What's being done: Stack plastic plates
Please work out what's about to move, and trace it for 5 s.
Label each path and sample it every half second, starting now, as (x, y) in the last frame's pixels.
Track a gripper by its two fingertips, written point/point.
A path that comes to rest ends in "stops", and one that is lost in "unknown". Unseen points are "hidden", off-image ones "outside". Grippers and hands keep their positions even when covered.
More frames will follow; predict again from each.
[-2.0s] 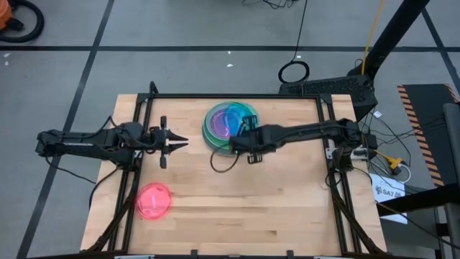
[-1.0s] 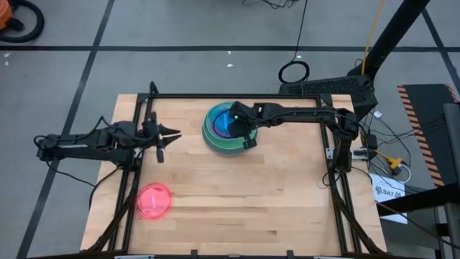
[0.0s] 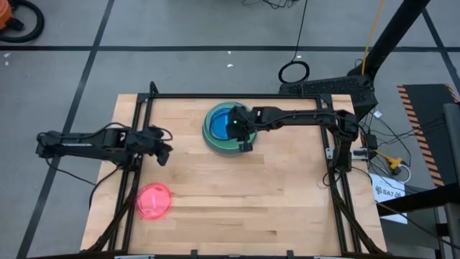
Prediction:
robot's left gripper: (171, 146)/(173, 148) (164, 171)/(165, 174) (164, 172)/(164, 175) (165, 171)/(166, 174) (166, 168)/(167, 171) (166, 176)/(167, 179) (166, 188)/(166, 191) (163, 185)/(162, 192) (169, 173)/(169, 182) (178, 168)/(179, 176) (161, 187)/(161, 195)
robot's right gripper: (233, 135)/(233, 130) (237, 142)/(237, 138) (227, 122)/(227, 117) (219, 123)/(218, 119) (224, 142)/(224, 138) (224, 156)/(223, 152) (223, 166)/(223, 161) (224, 170)/(224, 166) (225, 172)/(225, 167) (231, 173)/(231, 169) (225, 173)/(227, 170)

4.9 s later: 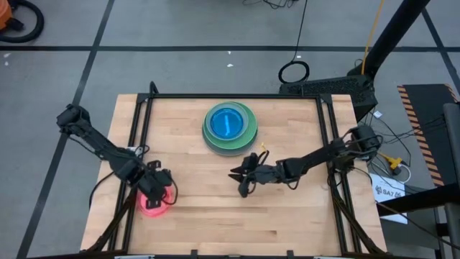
translucent pink plate: (154, 199) (155, 199) (160, 195) (163, 193) (165, 192) (167, 192) (166, 192) (166, 192) (171, 194) (177, 192) (186, 187)
robot's left gripper: (166, 184)/(165, 193) (157, 187)/(158, 196) (160, 187)/(160, 195) (171, 182)/(171, 190) (174, 179)/(173, 188) (176, 173)/(174, 181) (178, 172)/(177, 180) (179, 175)/(177, 182) (179, 178)/(178, 180) (179, 178)/(179, 178) (185, 170)/(185, 170)
robot's right gripper: (229, 174)/(230, 170) (212, 173)/(214, 169) (214, 173)/(215, 168) (214, 169)/(215, 165) (216, 165)/(217, 161) (222, 156)/(223, 151) (230, 160)/(231, 156) (231, 162)/(232, 158) stops

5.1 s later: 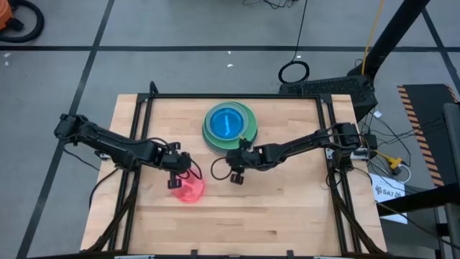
translucent pink plate: (188, 186) (191, 182) (192, 180) (198, 178) (201, 177) (201, 176) (205, 175) (215, 158) (232, 121) (235, 114) (234, 116)
robot's left gripper: (185, 168)/(185, 168) (187, 166)/(187, 166) (187, 164)/(187, 164) (191, 163)/(191, 163) (194, 162)/(194, 162) (194, 161)/(194, 162) (193, 158)/(193, 161) (190, 146)/(191, 151) (190, 142)/(191, 146) (189, 131)/(190, 135) (188, 131)/(189, 135)
robot's right gripper: (229, 163)/(230, 159) (211, 171)/(213, 165) (206, 172)/(208, 166) (208, 171)/(211, 165) (207, 168)/(209, 163) (207, 166)/(208, 165) (208, 166)/(208, 165) (220, 145)/(220, 144) (240, 106)/(241, 106) stops

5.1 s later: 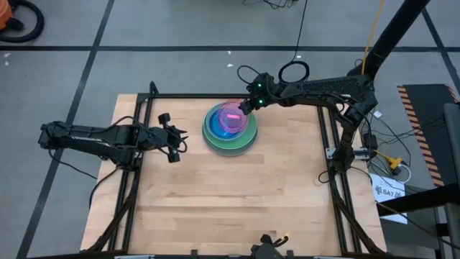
translucent pink plate: (234, 117) (229, 121) (225, 124) stops
robot's left gripper: (187, 132)/(188, 136) (187, 132)/(188, 136) (191, 142)/(191, 146) (183, 138)/(184, 142) (179, 138)/(180, 142) (179, 137)/(180, 141) (176, 129)/(177, 132) stops
robot's right gripper: (238, 107)/(241, 105) (234, 113)/(238, 110) (234, 116)/(237, 111) (254, 127)/(255, 121) (271, 134)/(272, 127) (277, 133)/(279, 127) (277, 138)/(279, 133) (278, 139)/(281, 133) (286, 137)/(289, 130) (287, 146)/(289, 138) (287, 147)/(288, 140)

